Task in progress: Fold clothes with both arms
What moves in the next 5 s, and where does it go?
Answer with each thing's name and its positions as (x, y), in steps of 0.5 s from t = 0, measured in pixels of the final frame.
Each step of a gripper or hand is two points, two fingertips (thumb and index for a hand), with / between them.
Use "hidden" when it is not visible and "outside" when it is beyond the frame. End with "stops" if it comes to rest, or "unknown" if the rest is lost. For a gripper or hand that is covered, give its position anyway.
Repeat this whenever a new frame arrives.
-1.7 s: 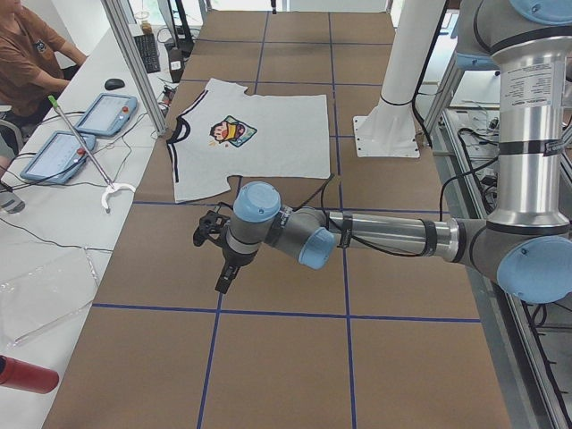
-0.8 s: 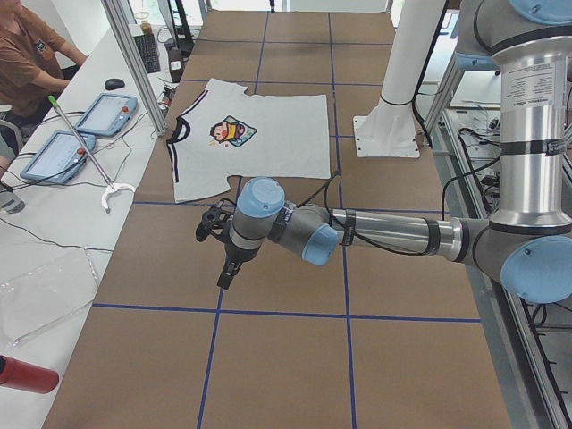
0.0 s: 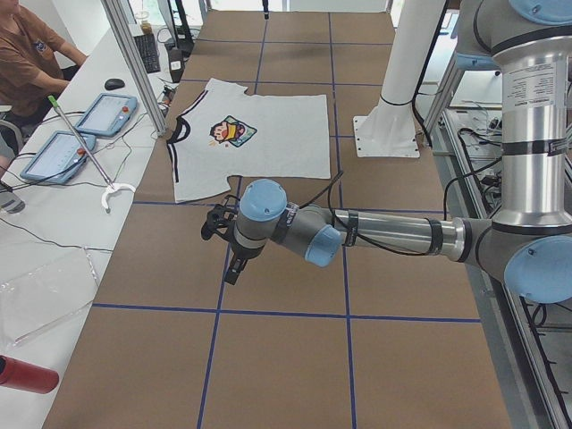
hand on the right: outside outside (93, 52)/(99, 57) (101, 55)/(106, 60) (108, 58)/(113, 64) (112, 60)/(116, 66) stops
robot's right gripper: (266, 23)/(265, 17) (247, 39)/(248, 34) (228, 55)/(230, 48) (216, 67)/(219, 58) (213, 77)/(219, 69) (211, 80)/(217, 73) (209, 82)/(215, 76) (211, 83)/(215, 78) (212, 81)/(212, 81) (209, 84)/(209, 84) (207, 98)/(207, 98)

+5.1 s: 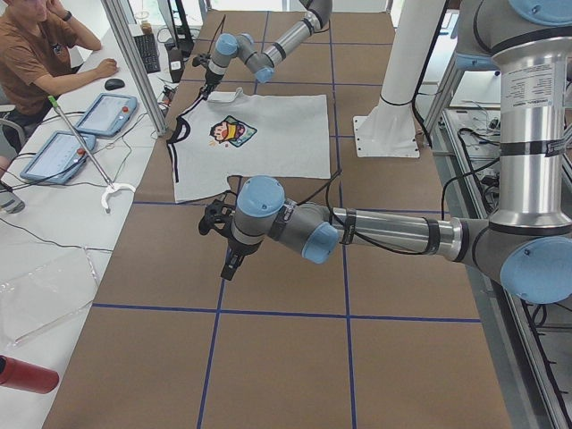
robot's left gripper: (228, 273)/(243, 246) (229, 274)/(244, 246) (228, 274)/(243, 246) (207, 254)/(221, 226) (188, 226)/(200, 201) (180, 214)/(187, 191) (177, 205)/(181, 185) (182, 204)/(185, 188) (186, 204)/(188, 192) (185, 195)/(185, 194) (187, 160)/(188, 159)
robot's right gripper: (205, 100)/(205, 100) (201, 101)/(201, 101) (201, 104)/(202, 104) (198, 99)/(206, 94) (213, 74)/(222, 70) (227, 56)/(234, 54) (238, 52)/(244, 51) stops

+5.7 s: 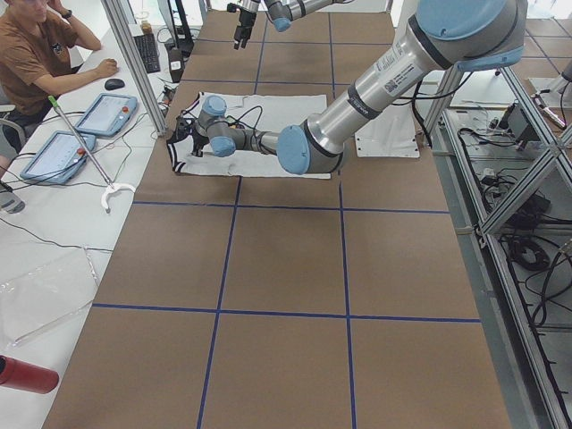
robot's left gripper: (194, 154)/(195, 154) (190, 150)/(190, 147) (197, 147)/(198, 131) (232, 143)/(235, 124) (254, 138)/(256, 115) (257, 138)/(259, 115) (257, 141)/(258, 118) (257, 144)/(258, 121) (257, 145)/(258, 122) (257, 146)/(258, 123) (267, 146)/(265, 124)
robot's right gripper: (237, 51)/(243, 50) (237, 51)/(243, 50) (238, 57)/(245, 56) (260, 67)/(269, 65) (296, 72)/(305, 70) (317, 84)/(328, 80) (320, 94)/(331, 91) (321, 98)/(332, 94) (321, 100)/(331, 97) (323, 98)/(327, 97) (324, 94)/(325, 94)

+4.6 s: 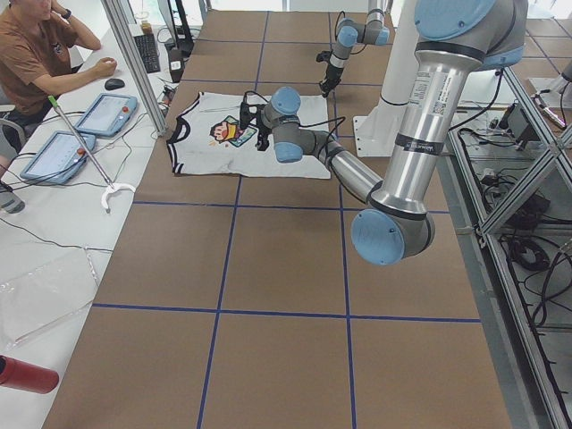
white printed T-shirt: (252, 136) (252, 136) (252, 136) (252, 136) (252, 136) (252, 135) (254, 135) (264, 133) (264, 133) (261, 133) (256, 134)
robot's left gripper: (257, 146)/(258, 123) (272, 148)/(270, 126) (312, 168)/(306, 150) (327, 180)/(319, 165) (331, 181)/(323, 168) (329, 176)/(326, 170) (330, 166)/(330, 166) (342, 152)/(341, 152) (357, 137)/(357, 137) (324, 127)/(324, 127) (267, 137)/(267, 137)
robot's right gripper: (323, 98)/(326, 97) (325, 93)/(325, 93) (325, 94)/(325, 94) (325, 95)/(325, 95) (325, 95)/(325, 95) (325, 95)/(325, 95) (325, 95)/(325, 95) (331, 92)/(332, 92) (344, 82)/(344, 82) (313, 77)/(313, 77) (274, 72)/(274, 71)

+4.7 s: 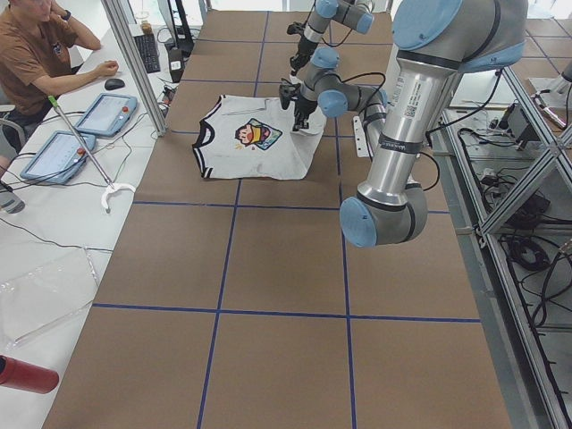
white printed T-shirt: (260, 133) (254, 134) (247, 136) (242, 137) (241, 137) (240, 137) (240, 137) (240, 137) (244, 136) (259, 132) (273, 128)
robot's left gripper: (300, 130)/(300, 130) (247, 145)/(247, 145) (219, 158)/(219, 158) (207, 167)/(207, 167) (204, 174)/(204, 168) (201, 173)/(202, 165) (205, 171)/(206, 163) stops
robot's right gripper: (296, 77)/(296, 77) (260, 71)/(260, 71) (230, 84)/(230, 84) (222, 88)/(222, 88) (216, 85)/(218, 84) (220, 83)/(230, 80) (255, 92)/(266, 90) (269, 96)/(280, 93) (272, 98)/(281, 95) (275, 99)/(279, 98) (286, 95)/(286, 95)

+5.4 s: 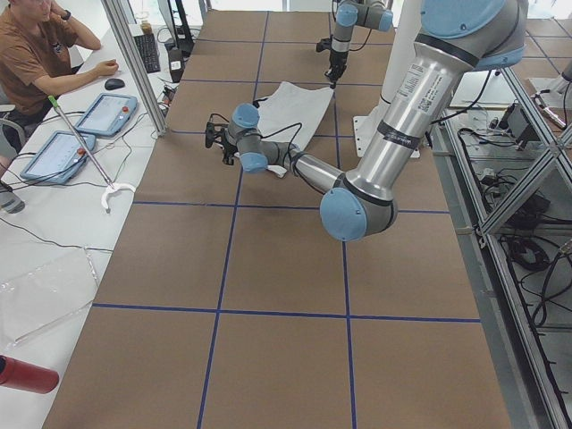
white printed T-shirt: (285, 124) (313, 122) (316, 122) (316, 122) (316, 122) (316, 122) (315, 122) (312, 122) (306, 124) (291, 130) (277, 137)
robot's left gripper: (223, 162)/(224, 155) (254, 155)/(253, 136) (295, 154)/(288, 135) (318, 161)/(309, 146) (316, 166)/(309, 155) (314, 169)/(308, 159) (308, 165)/(307, 164) (301, 163)/(301, 163) (288, 162)/(288, 161) (255, 162)/(255, 161) (211, 158)/(211, 158)
robot's right gripper: (329, 89)/(329, 89) (371, 89)/(371, 89) (351, 89)/(359, 82) (298, 79)/(311, 74) (283, 83)/(297, 78) (282, 85)/(296, 80) (281, 85)/(295, 80) (274, 81)/(288, 78) (270, 74)/(285, 71) (268, 78)/(282, 74) (265, 81)/(279, 78)

